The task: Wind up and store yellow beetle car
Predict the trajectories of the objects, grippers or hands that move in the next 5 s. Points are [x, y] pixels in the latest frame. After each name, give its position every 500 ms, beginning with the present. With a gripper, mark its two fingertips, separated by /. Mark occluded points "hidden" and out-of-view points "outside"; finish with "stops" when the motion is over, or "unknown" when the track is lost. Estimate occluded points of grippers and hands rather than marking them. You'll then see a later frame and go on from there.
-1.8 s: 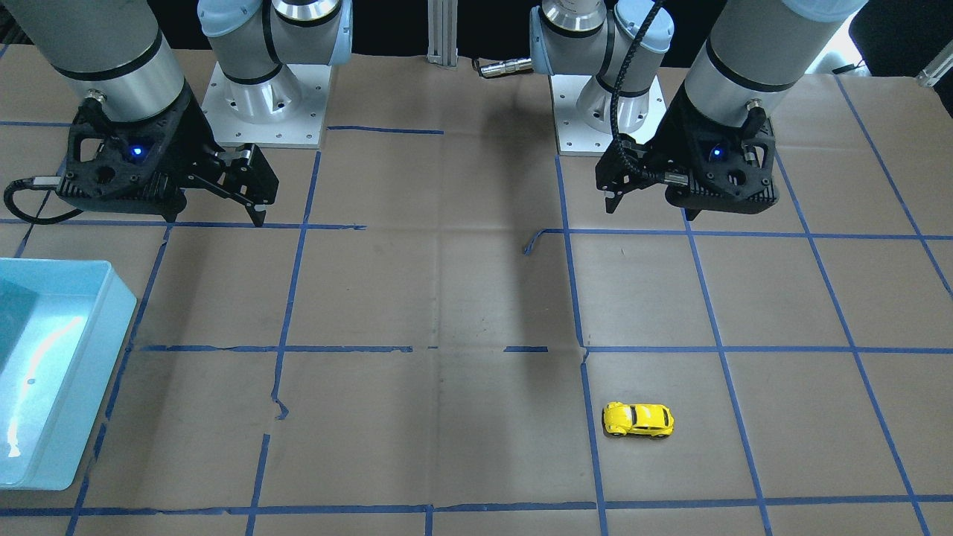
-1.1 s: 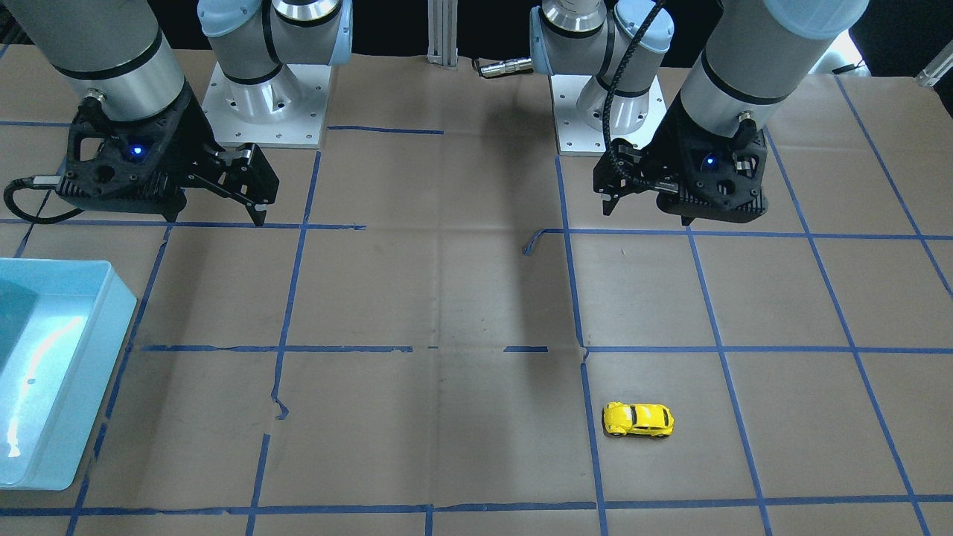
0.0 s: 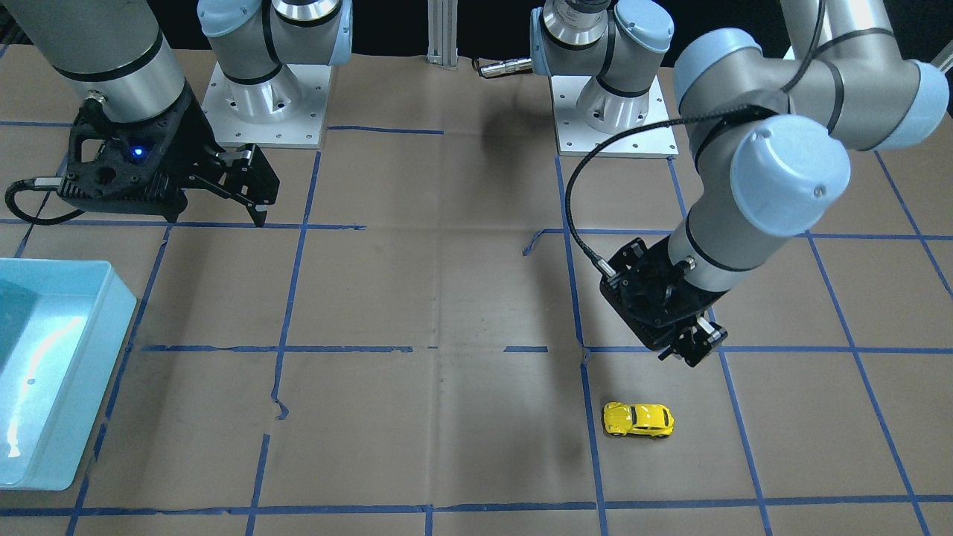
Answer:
yellow beetle toy car: [637, 420] [637, 420] [637, 420] [637, 420] [637, 420] [635, 420] [627, 420] [619, 420] stops
robot's left gripper: [660, 351]/[615, 298] [666, 408]/[642, 347] [670, 431]/[662, 371] [662, 445]/[654, 386] [654, 445]/[646, 392] [651, 441]/[645, 397] [647, 431]/[644, 407] [633, 431]/[630, 406] stops

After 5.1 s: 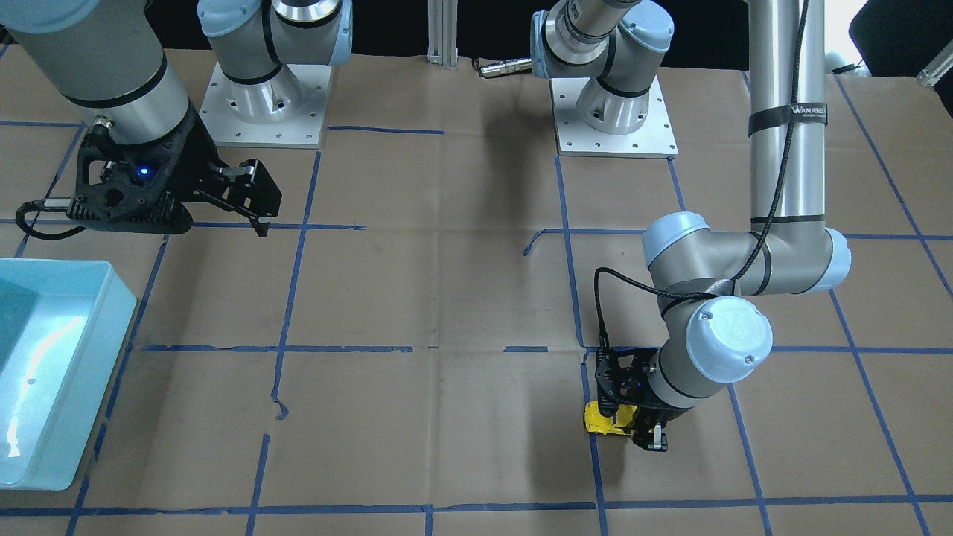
yellow beetle toy car: [619, 420] [624, 420] [628, 420] [631, 420] [642, 421] [649, 421] [654, 421] [662, 422] [669, 423] [664, 422] [658, 422]
robot's left gripper: [628, 430]/[626, 406] [632, 431]/[629, 407] [636, 431]/[634, 407] [638, 431]/[635, 407] [652, 432]/[648, 408] [658, 433]/[654, 409] [664, 433]/[661, 409] [669, 433]/[665, 410] [677, 434]/[673, 410] [687, 434]/[683, 410] [688, 434]/[684, 409]

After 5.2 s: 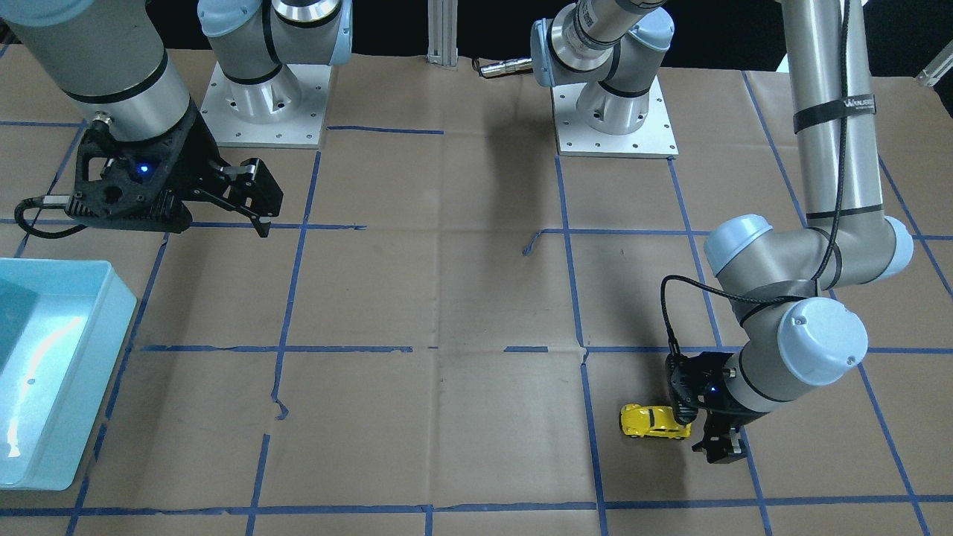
yellow beetle toy car: [655, 421] [544, 415] [403, 409] [242, 404] [189, 404] [156, 404] stops
robot's left gripper: [693, 443]/[686, 402] [697, 434]/[677, 374] [691, 362]/[642, 309] [702, 286]/[630, 256] [707, 255]/[631, 246] stops
robot's right gripper: [264, 230]/[186, 226] [263, 230]/[185, 226] [264, 228]/[185, 226] [264, 227]/[184, 230] [263, 226]/[183, 238] [254, 218]/[182, 255] [220, 219]/[168, 277] [158, 251]/[119, 317] [146, 320]/[120, 387] [149, 353]/[129, 417] [157, 365]/[141, 425]

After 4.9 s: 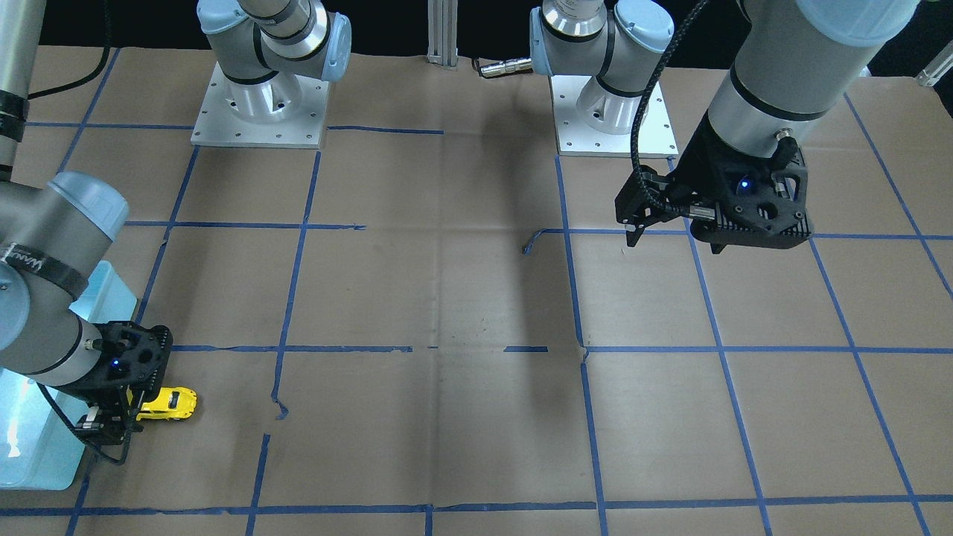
yellow beetle toy car: [156, 404] [156, 404] [156, 404] [156, 404] [137, 404] hidden hidden hidden hidden [43, 369] [43, 369]
robot's left gripper: [708, 248]/[631, 241] [708, 248]/[631, 241] [710, 250]/[633, 243] [710, 248]/[633, 240] [707, 247]/[631, 240] [707, 236]/[631, 228] [700, 213]/[627, 204] stops
robot's right gripper: [154, 366]/[136, 426] [169, 365]/[156, 421] [160, 375]/[147, 422] [154, 390]/[145, 417] [144, 389]/[129, 418] [96, 384]/[64, 412] outside outside [41, 366]/[13, 363] [50, 359]/[15, 357] [22, 340]/outside

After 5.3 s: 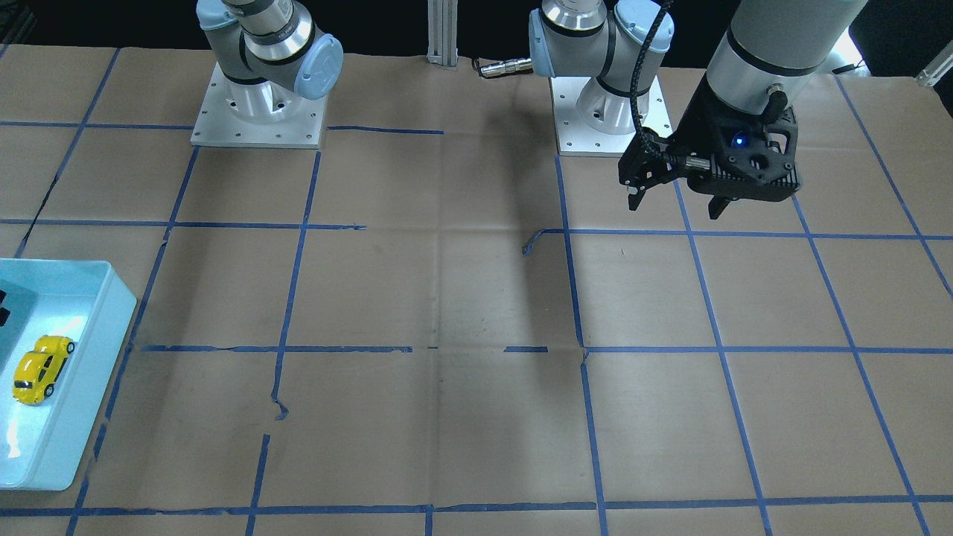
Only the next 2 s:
robot's right gripper: [2, 320]/outside [68, 278]/outside [180, 256]/[101, 245] [212, 250]/[135, 238] [218, 259]/[141, 247]

